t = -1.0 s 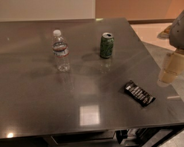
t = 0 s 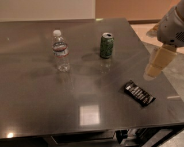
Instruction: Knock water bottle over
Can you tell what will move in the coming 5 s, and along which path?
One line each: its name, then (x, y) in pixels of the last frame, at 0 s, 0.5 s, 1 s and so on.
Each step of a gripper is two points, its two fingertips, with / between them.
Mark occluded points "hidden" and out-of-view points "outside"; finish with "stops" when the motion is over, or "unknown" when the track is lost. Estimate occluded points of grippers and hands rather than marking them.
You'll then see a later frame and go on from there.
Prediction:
clear plastic water bottle: (61, 52) (61, 52) (61, 52) (61, 52) (61, 52) (61, 52) (61, 52) (61, 52) (61, 51) (64, 50) (75, 51)
robot gripper with beige fingers: (148, 78)/(148, 34) (128, 70)/(132, 33) (111, 66)/(116, 32) (95, 62)/(100, 30) (80, 61)/(86, 28) (70, 61)/(78, 29) (63, 59)/(74, 30) (59, 56)/(69, 33) (56, 52)/(62, 40) (60, 49)/(65, 38) (72, 50)/(74, 38)

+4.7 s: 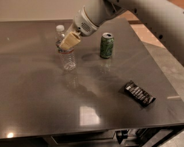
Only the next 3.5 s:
clear plastic water bottle: (66, 49) (79, 52) (92, 58) (102, 64) (105, 66) (106, 69) (106, 70) (105, 69)
robot gripper with beige fingers: (62, 48)/(66, 36) (77, 51)/(78, 39) (90, 58)/(88, 46) (101, 65)/(94, 53) (104, 70)/(95, 58) (105, 75)/(96, 64) (105, 77)/(96, 66) (104, 77)/(96, 66)

